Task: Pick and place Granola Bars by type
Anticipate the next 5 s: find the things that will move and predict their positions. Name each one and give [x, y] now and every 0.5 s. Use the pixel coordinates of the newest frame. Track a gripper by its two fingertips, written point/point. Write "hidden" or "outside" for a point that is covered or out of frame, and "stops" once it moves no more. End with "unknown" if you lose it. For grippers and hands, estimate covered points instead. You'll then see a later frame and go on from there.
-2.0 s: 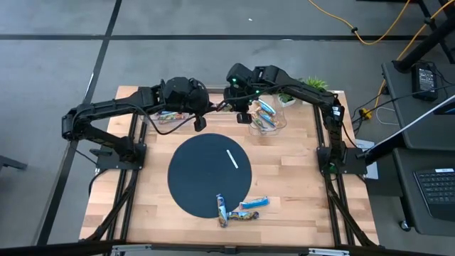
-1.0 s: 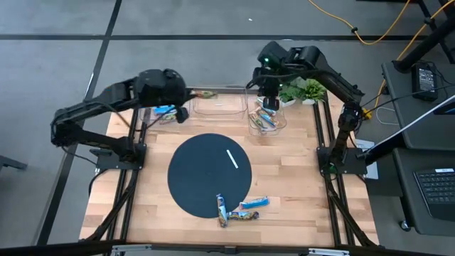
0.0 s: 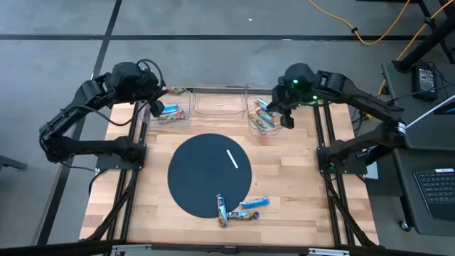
green and brown granola bar: [173, 90] [168, 91] [170, 98] [170, 104] [171, 107] [172, 109] stops
robot's left gripper: [166, 90]/[167, 91] [165, 89]/[166, 90] [168, 95]/[168, 96] [166, 102]/[166, 102] [165, 101]/[166, 102] [163, 101]/[167, 105] [162, 94]/[167, 98] [163, 96]/[167, 101] [165, 99]/[168, 104] [166, 100]/[168, 106] [167, 102]/[169, 108]
robot's right gripper: [267, 111]/[267, 108] [273, 112]/[273, 110] [273, 114]/[273, 112] [273, 114]/[273, 112] [273, 114]/[273, 112] [273, 114]/[273, 112] [276, 133]/[275, 131] [271, 148]/[270, 146] [271, 172]/[270, 165] [269, 194]/[267, 182] [264, 205]/[262, 194]

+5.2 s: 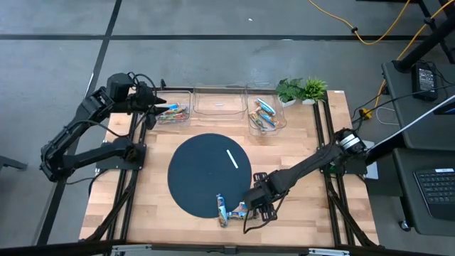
bright blue granola bar: [254, 203] [254, 203] [255, 203] [255, 168] [245, 137] [233, 107] [233, 104] stops
robot's left gripper: [167, 102]/[169, 108] [166, 102]/[168, 108] [166, 102]/[168, 108] [166, 102]/[168, 108] [171, 109]/[171, 116] [183, 102]/[183, 113] [205, 96]/[206, 106] [224, 98]/[226, 108] [226, 102]/[227, 107] [226, 106]/[226, 106] [225, 107]/[225, 107]
robot's right gripper: [261, 207]/[259, 196] [264, 208]/[263, 198] [263, 205]/[263, 201] [265, 173]/[265, 171] [256, 140]/[256, 139] [238, 108]/[239, 107] [236, 96]/[236, 96] stops

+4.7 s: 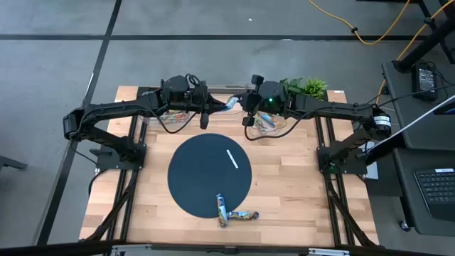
bright blue granola bar: [233, 102] [230, 101] [206, 98] [182, 95] [168, 91] [158, 94] [154, 102] [154, 105] [154, 108] [154, 110] [154, 112]
robot's left gripper: [226, 106]/[226, 106] [223, 105]/[223, 105] [195, 89]/[195, 90] [180, 97]/[180, 97] [166, 96]/[166, 96] [160, 101]/[160, 101] [156, 110]/[156, 110] [154, 109]/[155, 110] stops
robot's right gripper: [234, 97]/[235, 95] [239, 97]/[240, 93] [257, 92]/[259, 87] [257, 95]/[259, 91] [258, 97]/[260, 92] [259, 97]/[260, 93] [260, 100]/[261, 95] stops

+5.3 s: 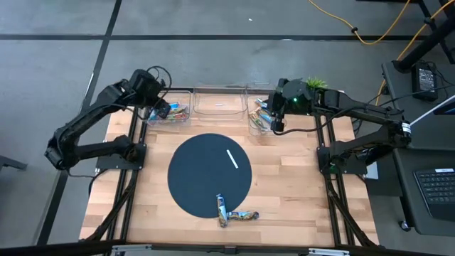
dark blue and brown granola bar: [243, 215] [243, 215] [243, 215] [243, 215] [243, 215] [243, 215] [243, 213] [242, 210] [243, 208] [249, 202] [252, 184]
robot's left gripper: [163, 102]/[167, 105] [177, 100]/[180, 104] [179, 97]/[181, 103] [180, 99]/[181, 105] [179, 99]/[181, 104] [179, 99]/[181, 104] [180, 101]/[181, 106] stops
robot's right gripper: [262, 107]/[263, 103] [271, 136]/[270, 133] [261, 160]/[260, 157] [259, 194]/[255, 184] [265, 216]/[259, 203] [257, 220]/[253, 207] [252, 222]/[252, 210] [252, 221]/[253, 214] [251, 217]/[251, 214] [255, 212]/[255, 212] [258, 197]/[258, 197]

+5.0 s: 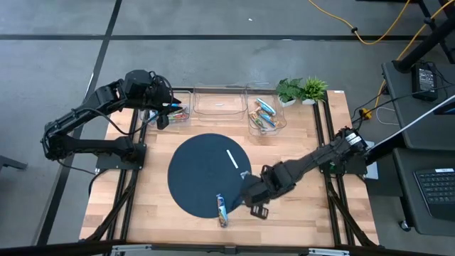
dark blue and brown granola bar: [252, 184] [251, 136] [254, 101] [249, 89] [239, 85] [230, 92] [227, 100] [228, 105] stops
robot's right gripper: [258, 197]/[258, 197] [249, 156]/[249, 156] [258, 117]/[258, 117] [255, 94]/[255, 94] [241, 90]/[241, 90] [236, 99]/[236, 99] [232, 105]/[232, 105] [233, 109]/[233, 108] [233, 110]/[233, 107] [232, 108]/[232, 105] [239, 146]/[238, 144]

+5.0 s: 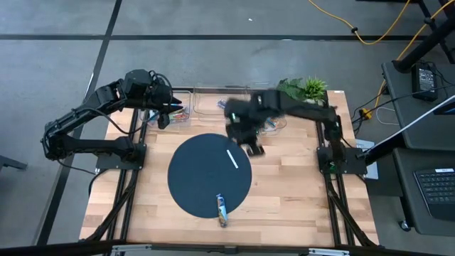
light blue and brown granola bar: [222, 210] [222, 210] [222, 210] [222, 210] [222, 210] [222, 211] [221, 208] [219, 197] [219, 181] [221, 139] [222, 110]
robot's right gripper: [239, 146]/[238, 144] [235, 193]/[234, 191] [230, 211]/[229, 209] [229, 216]/[224, 210] [226, 205]/[218, 199] [226, 201]/[219, 196] [222, 199]/[221, 198] [221, 183]/[221, 183] [225, 176]/[225, 176] [236, 131]/[236, 131] [237, 100]/[237, 100]

